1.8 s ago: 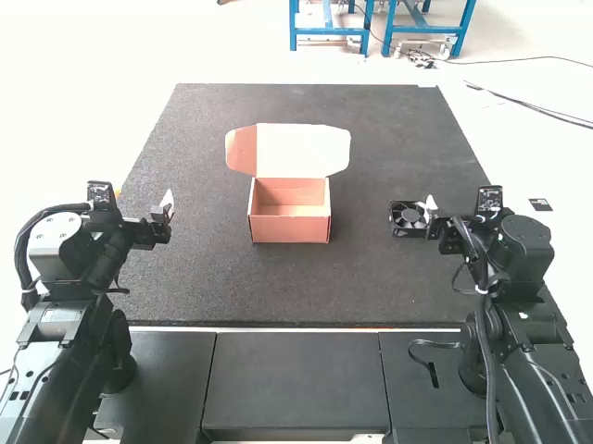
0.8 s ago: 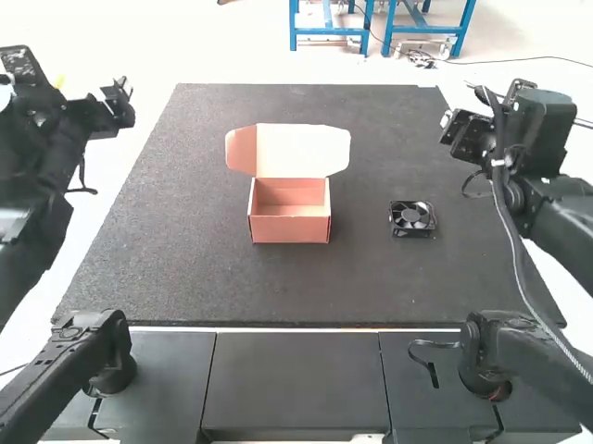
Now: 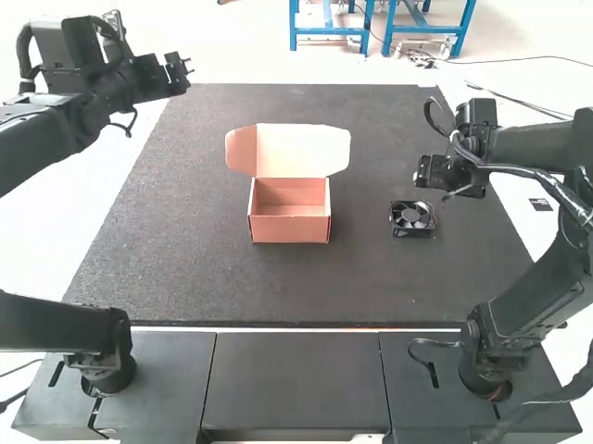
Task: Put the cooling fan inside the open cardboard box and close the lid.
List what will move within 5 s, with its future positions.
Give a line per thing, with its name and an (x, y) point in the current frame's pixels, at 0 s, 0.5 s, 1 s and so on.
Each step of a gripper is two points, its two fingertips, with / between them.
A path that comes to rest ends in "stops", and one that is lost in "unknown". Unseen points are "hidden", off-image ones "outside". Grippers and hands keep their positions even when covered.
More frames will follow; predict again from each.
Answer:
black cooling fan: (412, 218) (412, 218) (412, 218) (414, 218) (414, 219) (408, 229) (364, 236) (289, 218) (288, 191) stops
robot's left gripper: (153, 73)/(191, 62) (197, 95)/(232, 88) (197, 99)/(232, 94) (190, 98)/(226, 94) (188, 97)/(223, 93) (180, 105)/(216, 103) (183, 112)/(218, 111) (185, 123)/(219, 122) (172, 124)/(208, 121) (171, 126)/(207, 123) (172, 133)/(208, 130)
robot's right gripper: (418, 181)/(455, 185) (420, 210)/(457, 211) (423, 220)/(458, 220) (429, 219)/(446, 218) (430, 217)/(430, 217) (425, 225)/(425, 225) (392, 220)/(392, 220) (296, 206)/(296, 206) (306, 180)/(306, 180) (311, 183)/(311, 183) (309, 184)/(309, 184)

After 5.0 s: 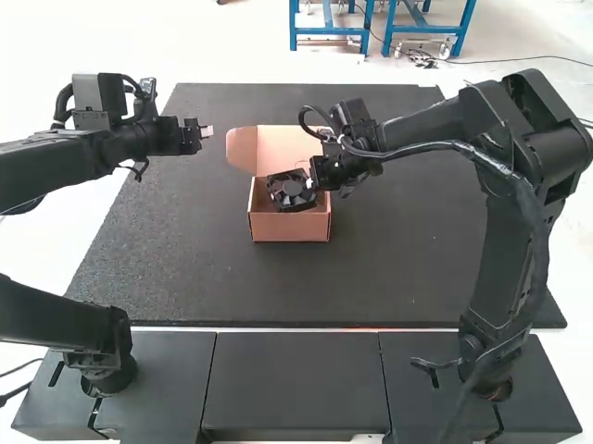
black cooling fan: (292, 191) (293, 193) (293, 200) (293, 207) (293, 212) stops
robot's left gripper: (172, 133)/(208, 130) (164, 130)/(200, 127) (165, 130)/(201, 127) (175, 128)/(210, 126) (214, 123)/(247, 125) (175, 127)/(210, 125) (179, 129)/(212, 127) (179, 129)/(212, 126) (180, 133)/(213, 131) (184, 140)/(216, 137) (209, 142)/(239, 141)
robot's right gripper: (309, 184)/(309, 184) (310, 187)/(310, 187) (303, 192)/(312, 191) (293, 168)/(317, 162) (336, 118)/(368, 111) (333, 136)/(362, 128) (336, 139)/(359, 133) (342, 137)/(350, 135) (342, 134)/(344, 134) (342, 135)/(342, 135) (340, 140)/(340, 140)

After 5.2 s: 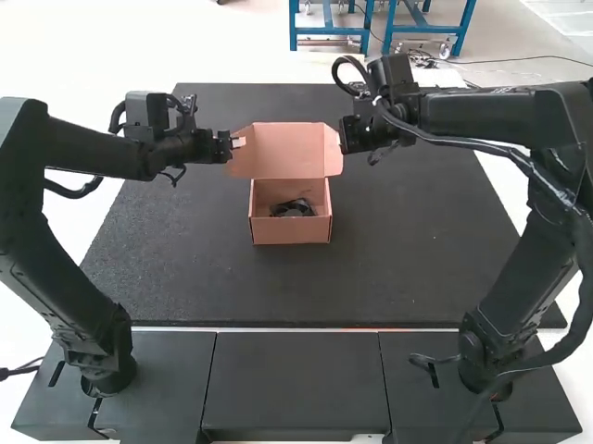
cardboard box with hinged lid: (288, 183) (288, 183) (288, 183) (289, 184) (290, 186) (291, 188) (291, 193) (290, 201) (290, 208) (291, 212) (293, 213)
robot's left gripper: (212, 141)/(240, 140) (218, 144)/(233, 143) (224, 142)/(227, 142) (227, 141)/(227, 141) (233, 143)/(233, 143) (251, 157)/(251, 157) (258, 178)/(258, 178) (247, 194)/(247, 194) (244, 209)/(244, 209) (248, 217)/(248, 217) (237, 218)/(261, 225)
robot's right gripper: (339, 140)/(339, 140) (338, 141)/(338, 141) (337, 140)/(337, 140) (337, 140)/(337, 140) (319, 144)/(319, 144) (325, 156)/(325, 156) (327, 180)/(327, 180) (327, 192)/(327, 192) (330, 210)/(330, 210) (330, 216)/(330, 216) (317, 218)/(346, 208)

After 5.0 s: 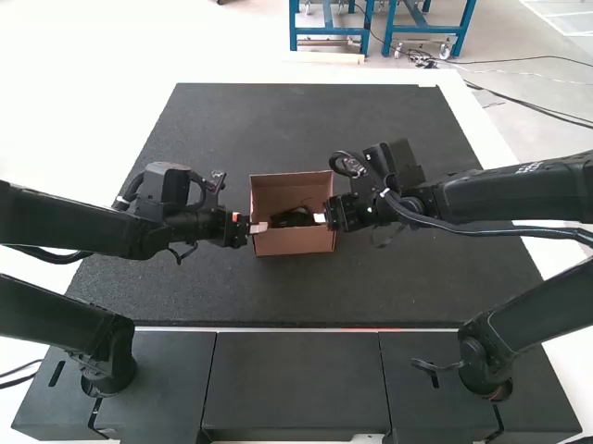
robot's left gripper: (237, 218)/(261, 225) (226, 166)/(255, 173) (239, 104)/(268, 110) (265, 149)/(292, 153) (265, 181)/(291, 187) (273, 197)/(298, 206) (275, 204)/(299, 215) (221, 134)/(253, 143) (124, 133)/(172, 144) (117, 135)/(172, 153) (136, 162)/(185, 183)
robot's right gripper: (317, 218)/(346, 208) (326, 210)/(359, 199) (328, 188)/(363, 180) (327, 191)/(361, 184) (326, 189)/(360, 183) (326, 194)/(360, 188) (325, 196)/(358, 191) (367, 120)/(409, 114) (462, 150)/(514, 159) (492, 152)/(550, 164) (491, 146)/(546, 160)

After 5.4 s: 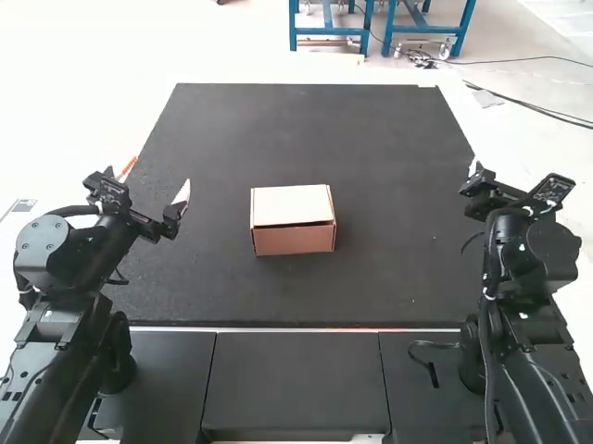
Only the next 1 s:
robot's left gripper: (138, 163)/(186, 185) (133, 192)/(178, 199) (132, 192)/(178, 200)
robot's right gripper: (481, 157)/(530, 172) (447, 191)/(493, 196) (439, 200)/(485, 202)

